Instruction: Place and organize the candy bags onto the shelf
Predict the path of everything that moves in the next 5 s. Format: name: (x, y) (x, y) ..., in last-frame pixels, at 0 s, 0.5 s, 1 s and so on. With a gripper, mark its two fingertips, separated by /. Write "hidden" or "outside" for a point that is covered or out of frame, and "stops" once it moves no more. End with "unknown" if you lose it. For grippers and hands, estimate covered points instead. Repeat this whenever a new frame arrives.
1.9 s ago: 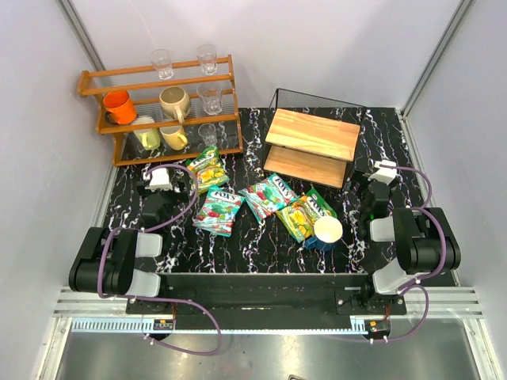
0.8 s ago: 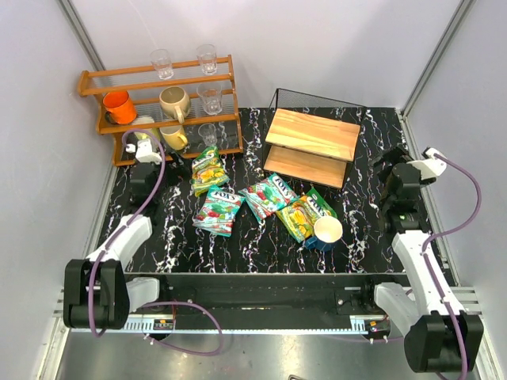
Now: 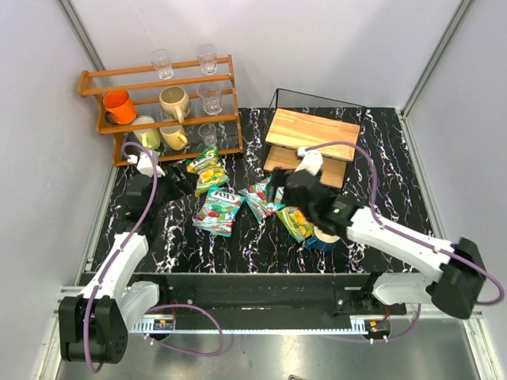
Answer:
teal candy bag: (219, 211) (217, 211) (215, 210) (225, 204) (261, 143) (287, 127) (292, 127) (287, 127) stops
robot's left gripper: (175, 180)/(197, 174) (177, 190)/(199, 184) (179, 189)/(200, 184) (177, 186)/(199, 181) (178, 188)/(200, 183) (184, 189)/(206, 185) (187, 189)/(209, 187) (188, 189)/(210, 187) (187, 193)/(209, 190) (197, 192)/(220, 188) (228, 195)/(251, 193)
robot's right gripper: (269, 187)/(296, 187) (231, 216)/(253, 218) (223, 216)/(233, 218) (234, 210)/(234, 210) (254, 151)/(254, 151) (301, 123)/(301, 123) (302, 128)/(302, 128) (294, 130)/(294, 130) (292, 130)/(308, 130) (287, 121)/(310, 117) (306, 150)/(329, 149)

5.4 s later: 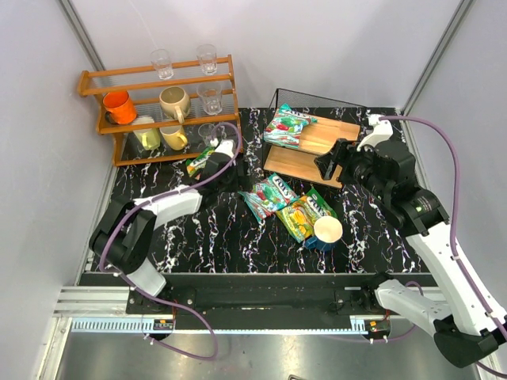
teal candy bag: (268, 196) (268, 196) (268, 196) (270, 197) (270, 200) (288, 161) (311, 118) (322, 127) (330, 124) (336, 129) (337, 135)
robot's left gripper: (229, 181)/(253, 181) (244, 171)/(264, 183) (249, 184)/(266, 196) (255, 190)/(264, 196) (259, 200)/(260, 201) (268, 178)/(269, 178) (300, 118)/(301, 119) (308, 123)/(310, 123) (317, 131)/(318, 131) (325, 131)/(327, 131) (318, 126)/(339, 130)
robot's right gripper: (316, 160)/(339, 159) (317, 168)/(340, 166) (316, 172)/(339, 169) (317, 173)/(339, 170) (317, 172)/(340, 169) (345, 150)/(372, 153) (368, 141)/(397, 148) (374, 142)/(404, 150) (375, 143)/(406, 151) stops

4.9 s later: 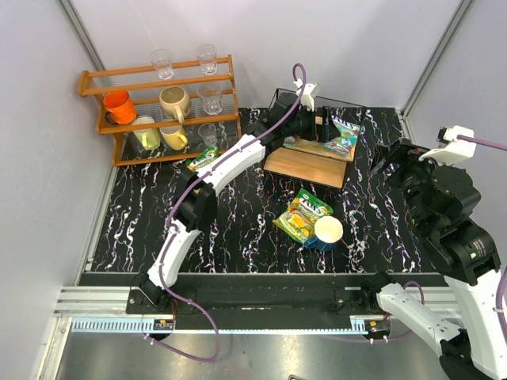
robot's left gripper: (319, 127)/(339, 131) (318, 97)/(339, 103) (244, 105)/(270, 114) (237, 137)/(262, 145) (233, 138)/(258, 147) (232, 140)/(258, 149) (233, 141)/(259, 149) (233, 142)/(259, 150) (233, 145)/(258, 154) (232, 149)/(257, 157) (229, 152)/(254, 160)
robot's right gripper: (375, 146)/(407, 153) (371, 145)/(402, 153) (314, 134)/(338, 138) (291, 122)/(307, 126) (292, 126)/(303, 129) (299, 125)/(302, 125) (304, 120)/(316, 123) (305, 111)/(305, 111) (299, 111)/(299, 111) (290, 116)/(290, 116) (291, 118)/(291, 118)

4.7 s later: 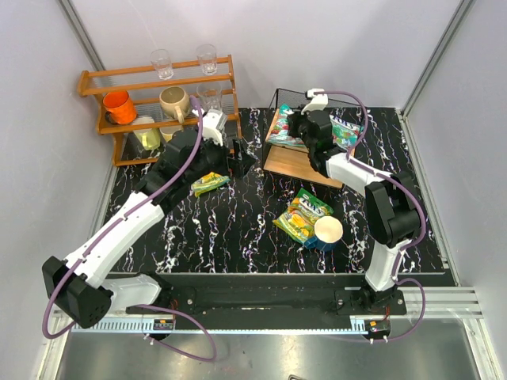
green and yellow candy bag: (208, 170) (208, 170) (208, 170) (208, 170) (208, 170) (208, 170) (208, 170) (208, 170) (209, 170) (212, 177) (255, 194)
robot's left gripper: (230, 151)/(255, 159) (230, 153)/(254, 161) (230, 154)/(254, 161) (230, 154)/(254, 161) (228, 158)/(252, 165) (226, 157)/(250, 164) (202, 168)/(225, 164) (188, 187)/(208, 175) (193, 183)/(206, 176) (203, 183)/(203, 183) (244, 194)/(245, 194)
robot's right gripper: (290, 117)/(290, 117) (294, 120)/(294, 120) (294, 106)/(294, 106) (323, 107)/(323, 107) (325, 128)/(325, 128) (326, 121)/(326, 121) (328, 103)/(335, 105) (333, 127)/(344, 128) (331, 135)/(343, 136) (332, 137)/(344, 138) (337, 139)/(349, 140)

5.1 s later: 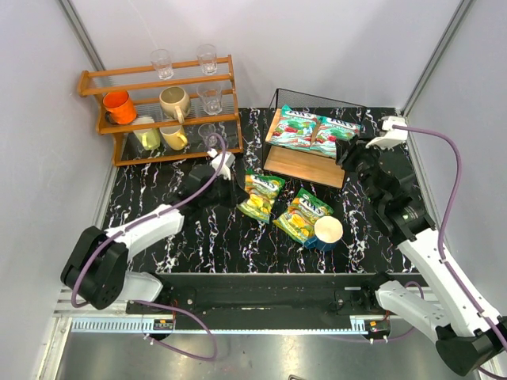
green and yellow candy bag: (261, 196) (285, 180) (288, 174) (284, 171) (282, 173) stops
green and yellow candy bag: (303, 215) (303, 215) (303, 215) (303, 215) (303, 215) (304, 215) (306, 215) (306, 215) (303, 211) (303, 199) (308, 186)
robot's left gripper: (248, 195)/(249, 195) (273, 180)/(274, 180) (278, 173)/(279, 173) (276, 161)/(284, 164) (259, 152)/(282, 160) (268, 212)/(287, 224) (272, 218)/(291, 230) (278, 217)/(293, 227) (286, 221)/(286, 221) (287, 206)/(287, 206) (296, 184)/(296, 184)
robot's right gripper: (337, 139)/(349, 140) (341, 142)/(353, 143) (342, 144)/(356, 145) (344, 144)/(357, 146) (344, 144)/(357, 146) (348, 146)/(362, 148) (350, 149)/(364, 151) stops

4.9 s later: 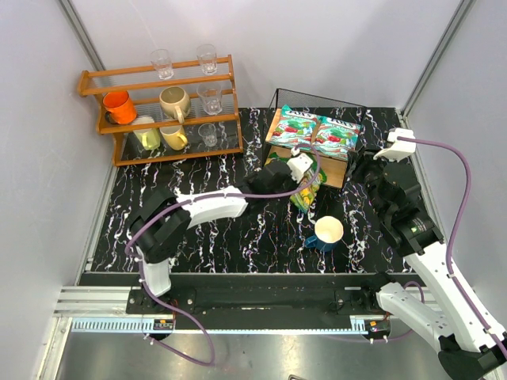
green and yellow candy bag: (307, 186) (315, 183) (312, 177) (309, 176) (304, 169) (311, 168) (321, 170) stops
robot's left gripper: (295, 186)/(295, 186) (301, 176)/(301, 176) (297, 168)/(297, 168) (290, 170)/(290, 170) (292, 164)/(292, 164) (301, 166)/(301, 166) (312, 169)/(312, 169) (308, 174)/(308, 174) (310, 173)/(310, 173) (310, 172)/(312, 172) (300, 168)/(309, 172)

